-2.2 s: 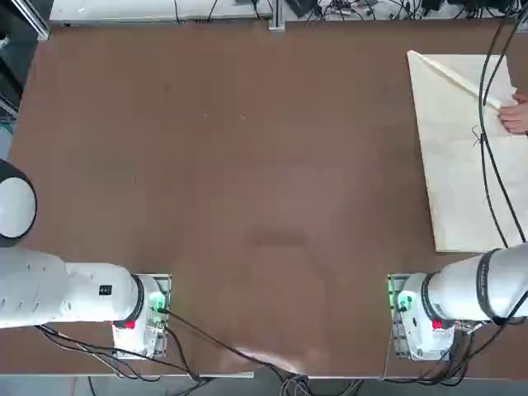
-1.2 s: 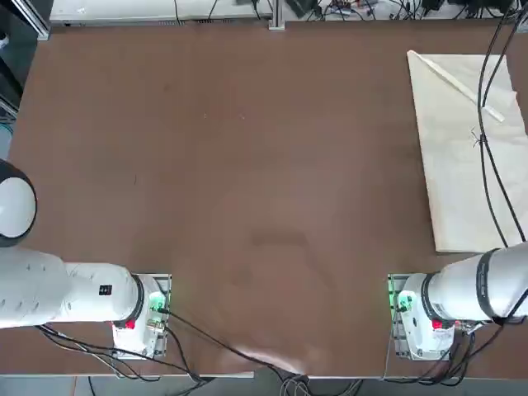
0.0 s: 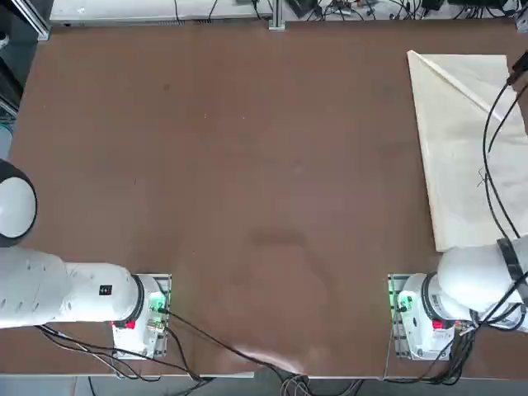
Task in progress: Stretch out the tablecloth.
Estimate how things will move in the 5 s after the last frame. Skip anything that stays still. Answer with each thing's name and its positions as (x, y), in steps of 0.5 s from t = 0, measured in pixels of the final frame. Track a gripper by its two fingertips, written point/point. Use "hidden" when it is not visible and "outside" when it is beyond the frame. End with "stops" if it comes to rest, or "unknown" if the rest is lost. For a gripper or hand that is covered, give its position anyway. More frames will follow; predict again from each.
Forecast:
right gripper: outside outside outside (496, 119)/(508, 98) (493, 121)/(502, 99) (489, 123)/(498, 100) (488, 120)/(495, 102) (488, 116)/(492, 105) (487, 112)/(489, 107) (478, 110)/(480, 107) (466, 109)/(466, 106)

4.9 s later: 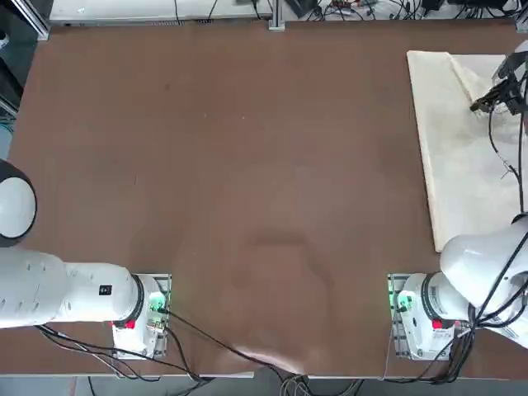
cream tablecloth: (475, 153) (474, 153) (474, 152) (473, 151) (471, 150) (466, 148) (460, 147) (453, 146) (448, 146) (444, 145) (440, 145)
right gripper: (470, 110)/(471, 106) (452, 108)/(452, 104) (431, 103)/(430, 99) (412, 94)/(411, 91) (400, 85)/(398, 82) (387, 75)/(385, 72) (373, 65)/(372, 62) (364, 55)/(363, 52) (356, 53)/(355, 49) (348, 52)/(346, 49) (341, 52)/(339, 48)

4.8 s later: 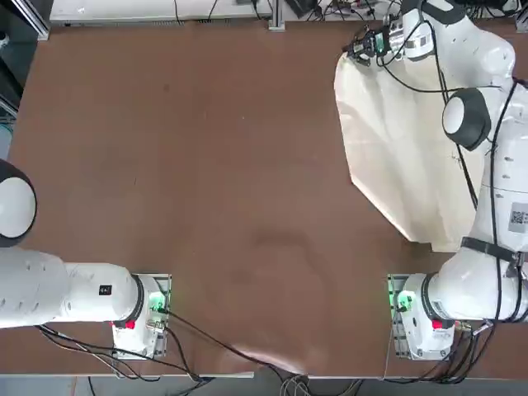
right gripper: (344, 52)/(342, 49) (337, 51)/(336, 48) (331, 50)/(330, 47) (328, 49)/(327, 46) (328, 52)/(325, 45) (328, 57)/(326, 45) (328, 60)/(327, 37) (332, 53)/(329, 26) (351, 78)/(340, 58) (366, 107)/(349, 95) (375, 137)/(358, 133)

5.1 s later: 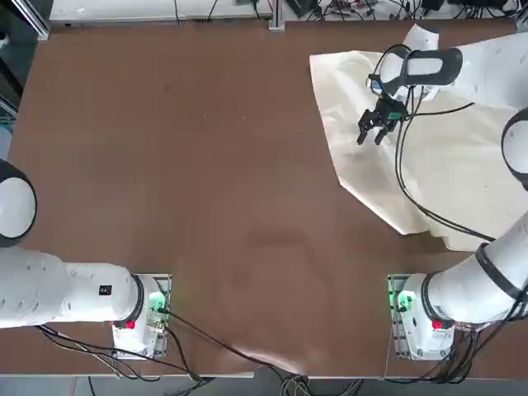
cream tablecloth: (433, 144) (433, 144) (433, 144) (433, 144) (433, 144) (433, 144) (434, 143) (436, 142) (441, 139) (448, 133) (451, 130)
right gripper: (377, 144)/(360, 143) (378, 159)/(364, 168) (372, 168)/(359, 176) (367, 178)/(354, 184) (365, 183)/(354, 187) (363, 184)/(358, 186) (365, 181)/(362, 182) (372, 172)/(369, 173) (389, 148)/(387, 149) (412, 128)/(409, 129) (422, 120)/(418, 120)

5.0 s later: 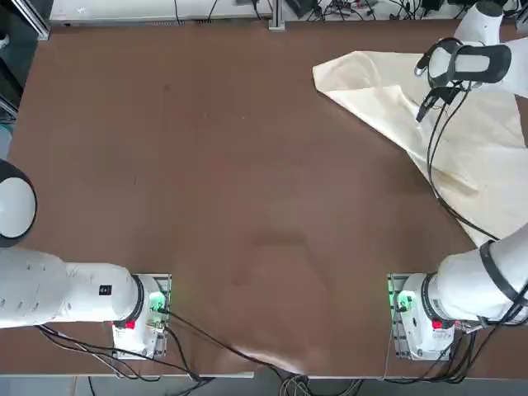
right gripper: (422, 120)/(418, 120) (422, 118)/(417, 118) (430, 111)/(419, 110) (428, 112)/(415, 111) (427, 113)/(411, 111) (426, 114)/(408, 112) (427, 117)/(409, 115) (428, 120)/(410, 117) (427, 120)/(412, 118) (426, 120)/(415, 119) (425, 119)/(417, 118)

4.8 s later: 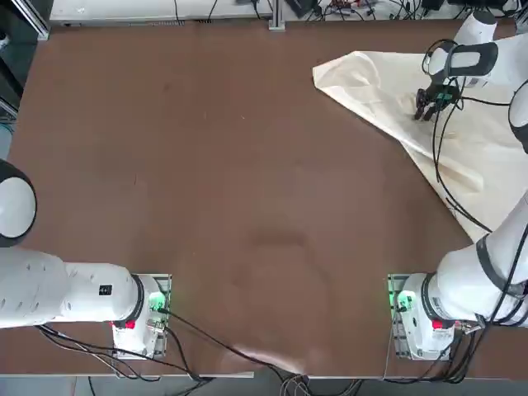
cream tablecloth: (451, 130) (451, 130) (451, 130) (451, 130) (450, 130) (447, 131) (443, 133) (440, 135) (438, 137) (436, 139) (433, 141)
right gripper: (426, 120)/(417, 119) (425, 119)/(418, 118) (424, 118)/(419, 117) (419, 117)/(416, 116) (406, 122)/(402, 119) (389, 124)/(385, 120) (375, 128)/(371, 124) (365, 136)/(361, 132) (360, 149)/(356, 145) (355, 163)/(351, 159) (350, 175)/(346, 171)

